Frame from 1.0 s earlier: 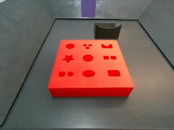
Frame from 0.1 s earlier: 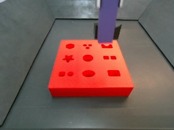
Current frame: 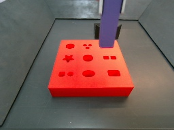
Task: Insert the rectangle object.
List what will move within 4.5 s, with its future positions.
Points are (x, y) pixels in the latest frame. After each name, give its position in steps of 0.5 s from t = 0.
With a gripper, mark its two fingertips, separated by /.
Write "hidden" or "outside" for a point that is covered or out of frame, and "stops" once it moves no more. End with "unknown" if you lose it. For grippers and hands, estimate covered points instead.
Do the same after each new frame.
purple rectangular block: (110, 23) (114, 38) (117, 48) (123, 53) (123, 58) (121, 59) (120, 59) (118, 61) (116, 65) (115, 67)
gripper: (119, 13)/(100, 13) (123, 31)/(105, 31) (125, 41)/(108, 42) (132, 47)/(116, 47) (132, 52)/(117, 52) (128, 55)/(114, 54) (128, 54)/(113, 54) (124, 56)/(110, 56) (123, 59)/(110, 59) (120, 67)/(107, 67)

